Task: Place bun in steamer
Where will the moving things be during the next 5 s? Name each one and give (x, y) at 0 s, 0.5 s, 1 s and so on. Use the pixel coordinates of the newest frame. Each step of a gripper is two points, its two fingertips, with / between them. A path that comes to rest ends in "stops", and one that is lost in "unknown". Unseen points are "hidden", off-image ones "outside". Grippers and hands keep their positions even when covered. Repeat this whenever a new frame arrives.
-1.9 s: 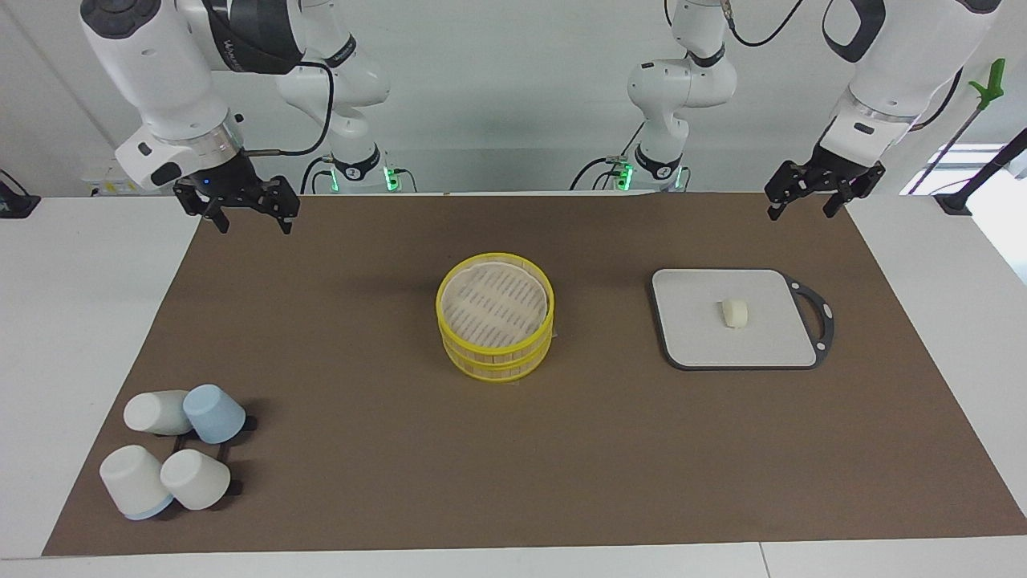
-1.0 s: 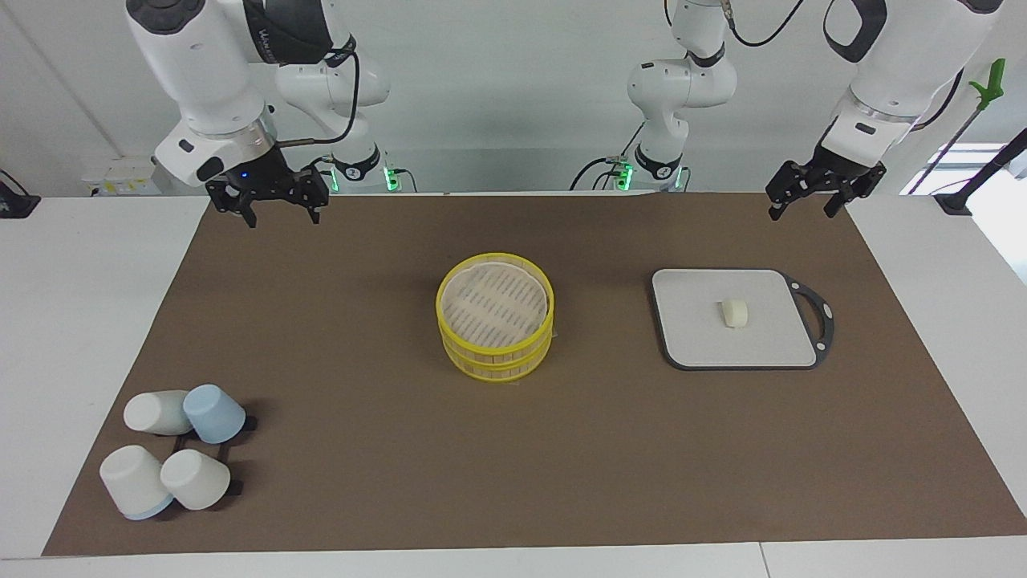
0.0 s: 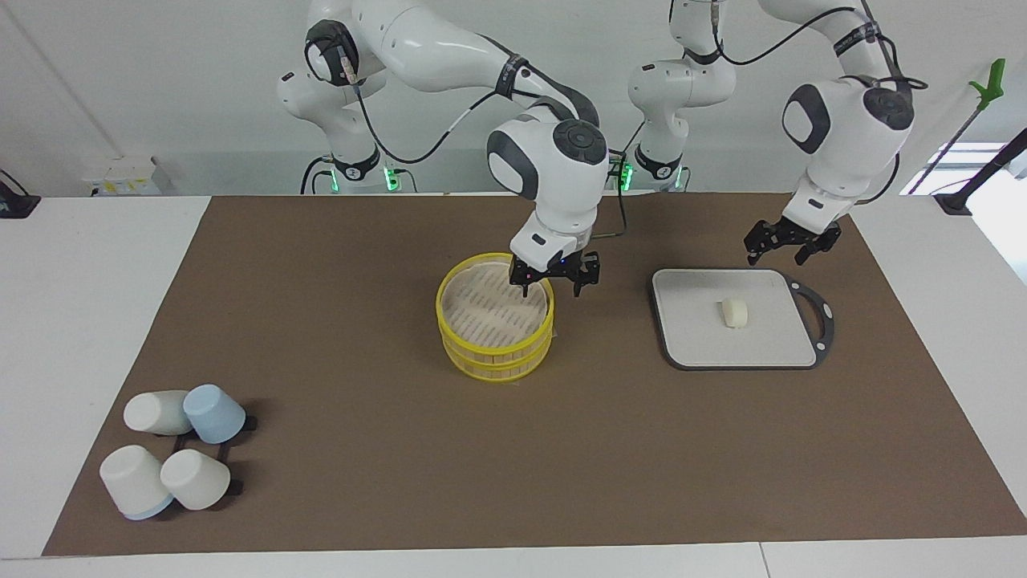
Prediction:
yellow-rimmed steamer lid: (496, 302) (496, 302) (496, 302) (484, 302) (425, 305) (337, 312) (298, 315) (297, 316) (323, 324) (421, 322) (479, 318)
small white bun: (735, 313) (735, 313) (735, 313) (735, 314) (719, 313) (599, 312) (518, 319) (504, 320) (504, 320) hidden hidden
robot's left gripper: (752, 265)/(796, 264) (719, 305)/(760, 306) (723, 311)/(751, 312) (730, 313)/(745, 313) (716, 311)/(730, 308) (585, 311)/(600, 307) (496, 321)/(511, 319) (490, 324)/(520, 319) (578, 289)/(621, 275) (728, 257)/(773, 245) (761, 247)/(809, 241)
robot's right gripper: (526, 295)/(573, 295) (534, 292)/(571, 290) (540, 294)/(557, 293) (546, 297)/(550, 296) (495, 292)/(500, 292) (394, 291)/(399, 290) (358, 290)/(363, 288) (359, 289)/(364, 288) (384, 300)/(389, 299) (524, 291)/(528, 289) (532, 305)/(536, 304)

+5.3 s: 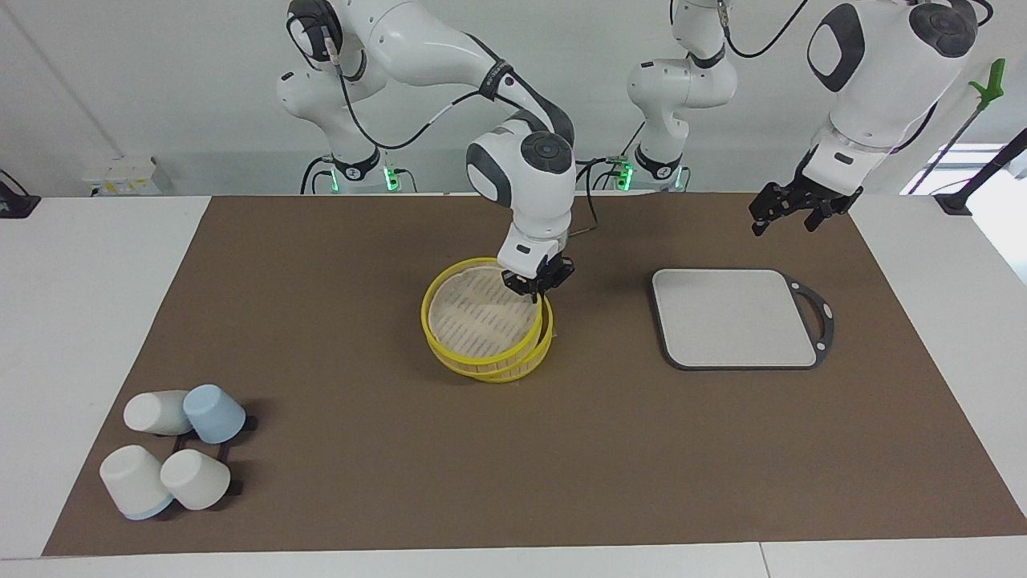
robot's left gripper: (759, 232)/(808, 227) (765, 235)/(814, 230) (770, 222)/(821, 218) (771, 209)/(822, 205) stops
robot's right gripper: (534, 302)/(538, 301) (546, 297)/(551, 296) (546, 299)/(551, 298) (537, 300)/(558, 296) (518, 301)/(563, 293) (374, 278)/(426, 280) (269, 234)/(325, 236) (241, 231)/(297, 231) (215, 233)/(270, 232) (189, 227)/(245, 229) (182, 229)/(240, 230)

